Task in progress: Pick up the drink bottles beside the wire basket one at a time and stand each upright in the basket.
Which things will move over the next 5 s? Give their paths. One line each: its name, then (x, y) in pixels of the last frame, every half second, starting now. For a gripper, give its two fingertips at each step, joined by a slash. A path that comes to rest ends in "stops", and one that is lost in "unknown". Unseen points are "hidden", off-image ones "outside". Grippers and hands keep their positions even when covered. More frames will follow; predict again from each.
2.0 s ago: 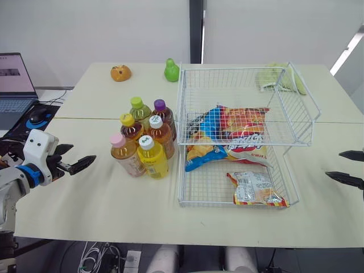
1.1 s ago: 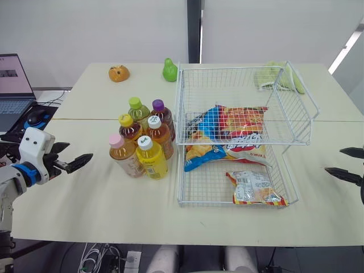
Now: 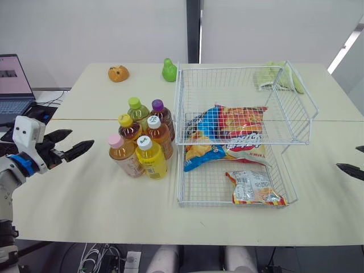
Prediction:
pink-capped peach drink bottle: (127, 156) (127, 156) (127, 156) (127, 156) (127, 156) (127, 156) (127, 156) (128, 155) (97, 149) (133, 108) (169, 68)
left gripper: (73, 130)/(94, 140) (80, 123)/(101, 133) (75, 132)/(97, 142) (68, 144)/(91, 155) (75, 146)/(100, 156) (94, 131)/(125, 136) (107, 129)/(136, 135) (122, 130)/(134, 134) (90, 121)/(103, 127) outside outside
right gripper: (355, 148)/(336, 164) outside outside outside (238, 111)/(244, 152) (236, 116)/(242, 155) (236, 114)/(242, 154) (235, 114)/(241, 154) (238, 111)/(244, 151) (256, 103)/(256, 143) (274, 95)/(269, 134)

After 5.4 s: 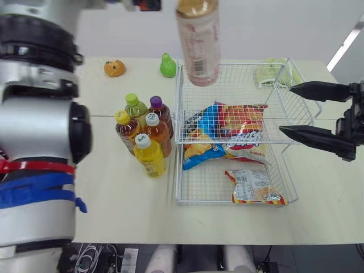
pink-capped peach drink bottle: (198, 35) (236, 53) (268, 68) (266, 69) stops
left gripper: outside outside (286, 28)/(299, 42) (287, 23)/(309, 38) (277, 1)/(299, 20) (196, 0)/(216, 0) (106, 59)/(126, 70) (89, 97)/(110, 109) (109, 107)/(133, 113) (121, 109)/(140, 112) (117, 109)/(132, 112)
right gripper: (289, 89)/(279, 127) (303, 87)/(287, 123) (316, 85)/(293, 119) (322, 78)/(296, 113) (334, 63)/(303, 97) (328, 68)/(301, 104) (297, 82)/(280, 119) (265, 95)/(259, 134) (251, 100)/(248, 140) (248, 98)/(246, 138) (247, 96)/(245, 135)

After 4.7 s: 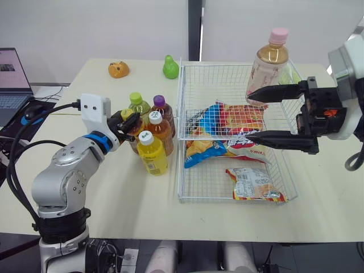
yellow-capped iced tea bottle: (133, 134) (125, 131) (92, 88) (134, 35) (203, 38) (230, 59) (231, 68) stops
left gripper: (125, 110)/(140, 113) (111, 109)/(126, 112) (67, 47)/(85, 56) (85, 0)/(104, 0) outside (238, 14)/(251, 28) (240, 18)/(255, 32) (205, 5)/(225, 17) (131, 24)/(152, 34) (80, 84)/(104, 98) (79, 97)/(104, 112)
right gripper: (247, 97)/(245, 136) (247, 96)/(245, 134) (254, 95)/(248, 133) (283, 77)/(269, 115) (300, 71)/(282, 108) (308, 71)/(287, 106) (312, 70)/(289, 104) (307, 71)/(287, 106) (287, 78)/(274, 115) (258, 84)/(250, 123) (252, 87)/(246, 125)

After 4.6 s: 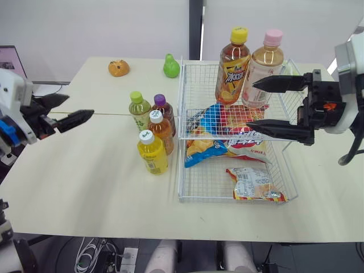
green-capped green tea bottle: (139, 115) (139, 115) (139, 115) (139, 115) (138, 114) (137, 114) (130, 100) (127, 42) (170, 23) (199, 44) (204, 62)
left gripper: (69, 96)/(94, 111) (82, 98)/(106, 112) (94, 96)/(117, 109) (111, 88)/(134, 99) (121, 86)/(142, 94) (124, 89)/(141, 95) (119, 73)/(133, 79) (96, 20)/(112, 30) outside (199, 5)/(213, 10) (209, 17)/(223, 31)
right gripper: (252, 85)/(246, 124) (252, 88)/(246, 125) (252, 88)/(246, 125) (252, 89)/(246, 127) (258, 89)/(250, 126) (268, 85)/(257, 122) (283, 84)/(270, 122) (302, 90)/(292, 130) (300, 87)/(289, 128) (303, 87)/(290, 127) (309, 85)/(295, 125)

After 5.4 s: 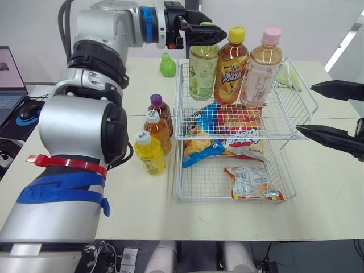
white-capped yellow drink bottle: (152, 155) (152, 155) (152, 155) (152, 155) (152, 155) (152, 155) (152, 155) (136, 134) (131, 77) (182, 32) (248, 73)
left gripper: (212, 21)/(227, 35) (176, 0)/(195, 13) (104, 19)/(125, 30) (80, 103)/(100, 125) (123, 130)/(145, 147) (137, 123)/(160, 135) (145, 125)/(161, 133) (127, 103)/(140, 110) (96, 61)/(113, 73) outside (266, 19)/(281, 39)
right gripper: (310, 88)/(296, 126) (309, 87)/(295, 126) (294, 88)/(286, 130) (254, 99)/(259, 144) (247, 102)/(256, 147) (247, 103)/(256, 147) (247, 102)/(256, 147) (260, 95)/(263, 138) (279, 86)/(276, 128) (293, 90)/(288, 130) (313, 89)/(303, 128)

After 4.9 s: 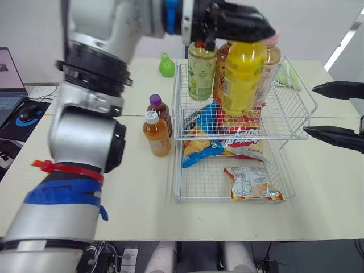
white-capped yellow drink bottle: (243, 69) (266, 87) stops
white-capped amber tea bottle: (160, 135) (160, 135) (160, 135) (160, 135) (160, 135) (160, 135) (160, 135) (160, 135) (159, 134) (158, 132) (107, 87)
left gripper: (260, 13)/(276, 33) (290, 46)/(299, 61) (295, 37)/(309, 55) (275, 10)/(292, 30) (174, 12)/(195, 14) (134, 72)/(154, 84) (129, 99)/(147, 113) (146, 106)/(162, 114) (155, 109)/(170, 115) (151, 107)/(164, 112) (89, 46)/(106, 51)
right gripper: (312, 89)/(303, 128) (317, 90)/(304, 130) (319, 89)/(305, 130) (321, 82)/(305, 123) (308, 80)/(297, 124) (276, 86)/(274, 129) (262, 89)/(264, 131) (261, 89)/(263, 131) (260, 91)/(263, 133) (261, 94)/(264, 135) (280, 86)/(276, 127)

